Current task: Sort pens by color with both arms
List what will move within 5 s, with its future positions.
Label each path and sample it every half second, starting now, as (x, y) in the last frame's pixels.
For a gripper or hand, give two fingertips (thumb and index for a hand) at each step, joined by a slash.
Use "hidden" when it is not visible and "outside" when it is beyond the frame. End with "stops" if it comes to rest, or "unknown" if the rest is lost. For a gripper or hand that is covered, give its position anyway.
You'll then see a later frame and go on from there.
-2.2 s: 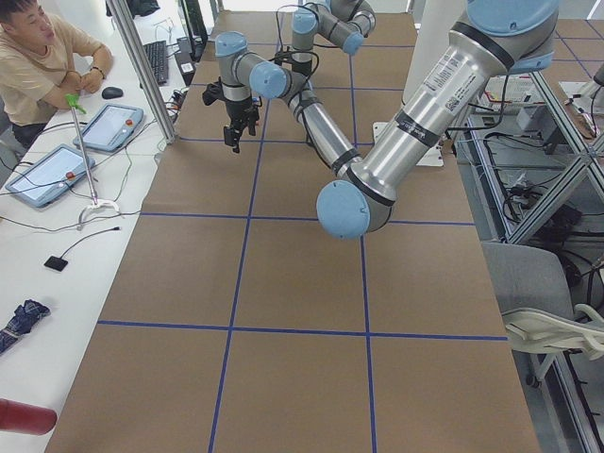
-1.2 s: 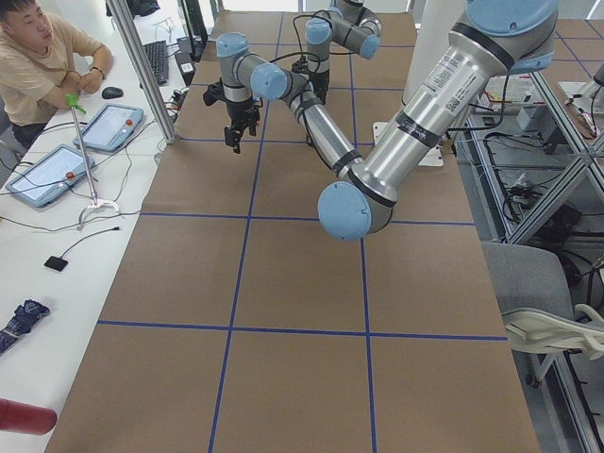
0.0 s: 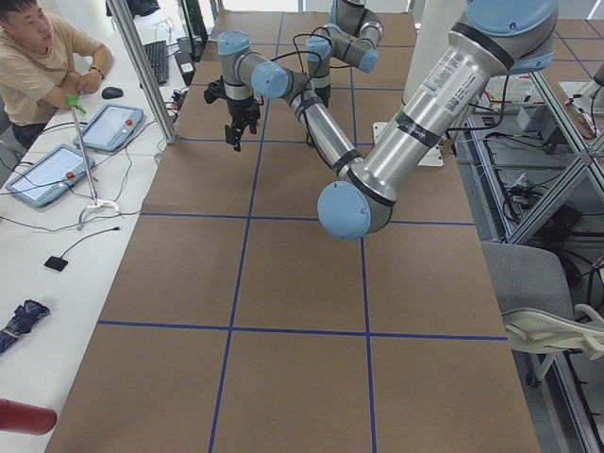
green highlighter pen: hidden hidden hidden hidden hidden hidden hidden (233, 115) (236, 122) (238, 128) (238, 129)
hand on the left: (78, 76)/(79, 87) (78, 76)/(79, 87) (76, 72)/(79, 82) (71, 61)/(77, 68) (52, 45)/(58, 46) (28, 31)/(29, 23) (28, 33)/(31, 25) (28, 35)/(32, 27) (28, 35)/(32, 28) (27, 35)/(30, 29) (23, 37)/(26, 31)
robot's right gripper: (321, 127)/(323, 121) (323, 126)/(324, 123) (321, 122)/(322, 119) (314, 105)/(315, 102) (297, 89)/(298, 87) (278, 85)/(279, 83) (253, 105)/(254, 103) (239, 115)/(241, 112) (240, 117)/(241, 115) (238, 120)/(242, 110) (232, 111)/(237, 99)

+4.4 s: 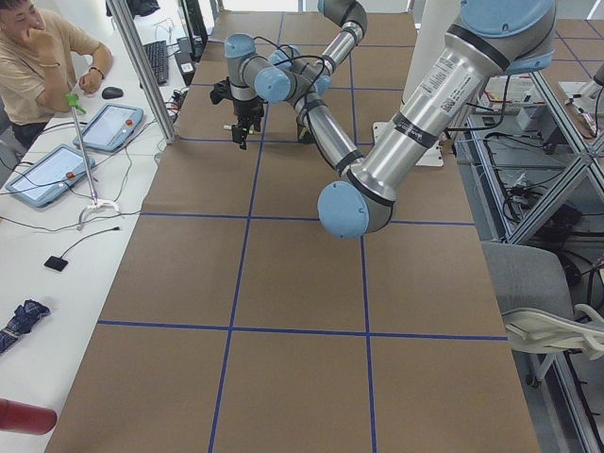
hand on the left: (28, 35)/(31, 28) (24, 37)/(26, 30) (20, 39)/(22, 33) (18, 40)/(20, 33) stops
robot's left gripper: (244, 149)/(257, 133) (245, 149)/(258, 132) (254, 146)/(259, 128) (275, 135)/(271, 118) (296, 121)/(289, 106) (308, 117)/(298, 104) (309, 121)/(299, 109) (309, 117)/(302, 108) stops
robot's right gripper: (239, 119)/(241, 113) (234, 114)/(238, 101) (228, 95)/(232, 84) (230, 66)/(232, 57) (238, 45)/(238, 36) (246, 28)/(244, 18) stops

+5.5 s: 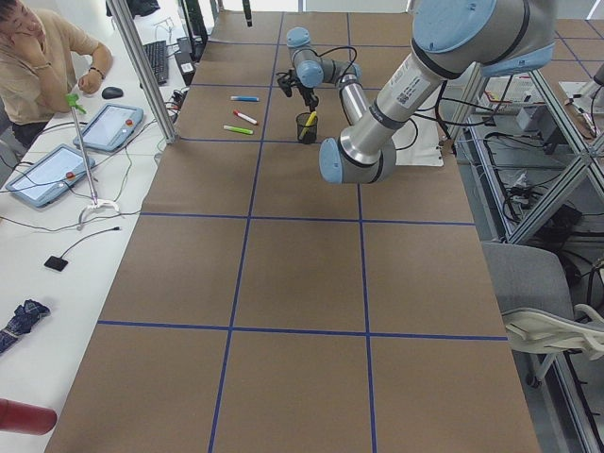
yellow highlighter pen: (307, 125) (307, 125) (307, 125) (307, 125) (308, 123) (310, 119) (312, 115) (307, 109) (293, 94) (277, 84) (251, 92)
robot's left gripper: (313, 112)/(308, 106) (313, 114)/(308, 108) (314, 116)/(310, 110) (318, 117)/(313, 111) (317, 116)/(314, 113) (316, 115)/(315, 113) (320, 109)/(318, 106) (327, 93)/(325, 90) (315, 80)/(315, 76) (293, 81)/(293, 77) (264, 93)/(266, 89)

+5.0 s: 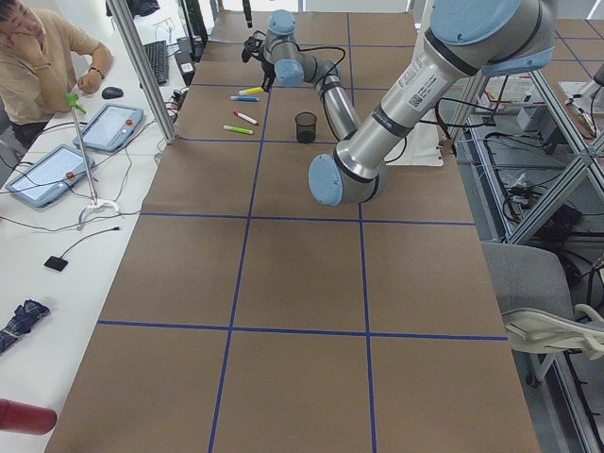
yellow highlighter pen: (253, 91) (232, 105) (221, 118) (227, 127) (230, 131) (232, 135) (234, 139) hidden hidden (234, 139) (234, 139)
hand on the left: (16, 41)/(16, 34) (16, 41)/(16, 34) (16, 41)/(16, 34) (16, 41)/(16, 34) (16, 41)/(16, 34) (16, 41)/(16, 34) (16, 41)/(16, 34) (16, 41)/(16, 34) (16, 41)/(16, 34) (20, 38)/(20, 30) (27, 35)/(26, 27)
robot's left gripper: (267, 92)/(268, 88) (240, 108)/(242, 105) (231, 124)/(233, 121) (238, 131)/(240, 129) (237, 136)/(247, 125) (234, 134)/(246, 122) (221, 151)/(232, 136) (198, 181)/(213, 163) (197, 223)/(214, 203) (201, 283)/(217, 254) (232, 327)/(244, 293)
robot's right gripper: (251, 28)/(249, 18) (251, 28)/(250, 19) (252, 30)/(250, 20) (252, 31)/(251, 21) (252, 31)/(251, 22) (252, 32)/(251, 22) (252, 25)/(250, 16) (260, 13)/(257, 4) (270, 9)/(267, 1) (275, 10)/(273, 1) (276, 9)/(274, 1)

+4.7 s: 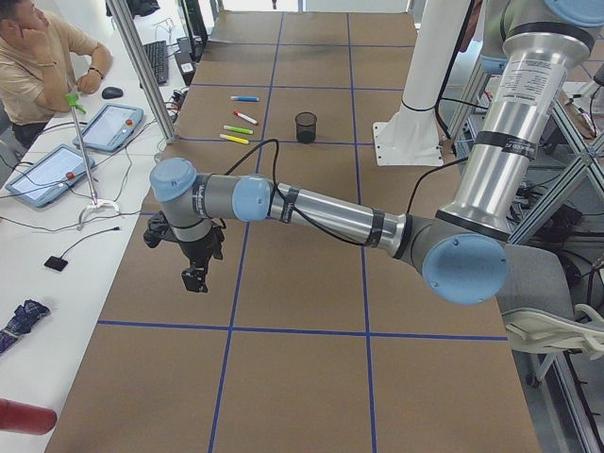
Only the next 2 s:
hand on the left: (22, 37)/(21, 28) (30, 35)/(28, 26) (36, 33)/(33, 25) stops
robot's left gripper: (212, 302)/(225, 271) (236, 330)/(248, 296) (237, 325)/(249, 291) (241, 323)/(253, 289) (244, 325)/(256, 291)

